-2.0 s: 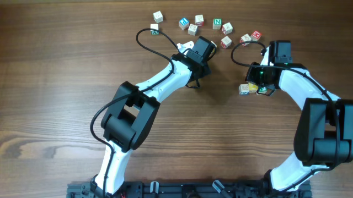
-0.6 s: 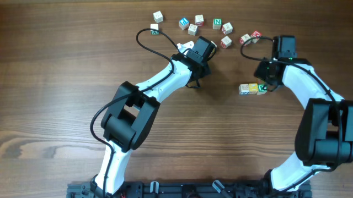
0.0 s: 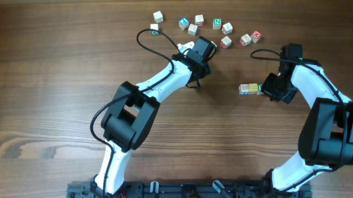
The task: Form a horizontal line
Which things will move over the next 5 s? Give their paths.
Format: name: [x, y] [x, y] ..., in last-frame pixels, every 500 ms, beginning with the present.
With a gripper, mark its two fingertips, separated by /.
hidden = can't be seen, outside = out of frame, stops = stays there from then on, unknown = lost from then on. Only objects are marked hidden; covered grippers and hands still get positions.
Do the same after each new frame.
left gripper: [205, 73]/[207, 71] [205, 73]/[207, 71] [205, 73]/[207, 71] [205, 73]/[207, 71] [205, 73]/[207, 71] [205, 73]/[207, 71] [205, 73]/[207, 71] [205, 73]/[207, 71] [210, 77]/[212, 75] [220, 84]/[222, 82] [227, 87]/[228, 85]
right gripper: [266, 90]/[267, 92] [264, 90]/[265, 92] [264, 89]/[266, 91] [267, 87]/[268, 89] [268, 86]/[269, 88] [265, 85]/[266, 87] [263, 85]/[264, 87] [262, 84]/[263, 86] [269, 82]/[270, 85] [279, 83]/[280, 85] [279, 83]/[280, 85]

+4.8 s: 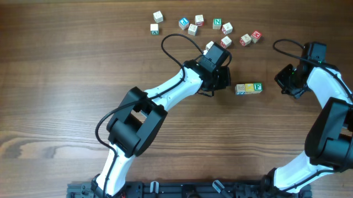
left gripper: [226, 87]/[227, 85] [228, 88]/[229, 86] [231, 89]/[232, 87] [233, 90]/[235, 87] [234, 90]/[235, 87] [235, 90]/[236, 88] [234, 90]/[235, 88] [204, 87]/[205, 84] [134, 79]/[135, 74] [76, 89]/[78, 83] [55, 114]/[56, 108]
right gripper: [279, 83]/[280, 85] [279, 83]/[280, 85] [279, 83]/[280, 85] [279, 83]/[280, 85] [279, 83]/[280, 85] [279, 83]/[280, 85] [278, 83]/[280, 85] [281, 86]/[284, 86] [291, 92]/[298, 86] [294, 94]/[301, 82] [285, 90]/[292, 75]

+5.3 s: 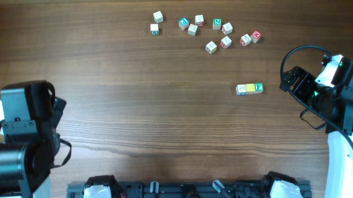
left gripper: [56, 119]/[58, 112] [58, 122]/[60, 116] [58, 124]/[61, 118] [58, 124]/[61, 118] [58, 124]/[61, 118] [58, 124]/[61, 118] [58, 124]/[61, 118] [29, 101]/[61, 112] [67, 104]/[95, 98] [85, 106]/[115, 101] [89, 106]/[119, 102]
right gripper: [281, 87]/[288, 74] [280, 88]/[287, 74] [275, 78]/[293, 72] [266, 92]/[301, 83] [260, 96]/[291, 95] [256, 99]/[287, 100] stops

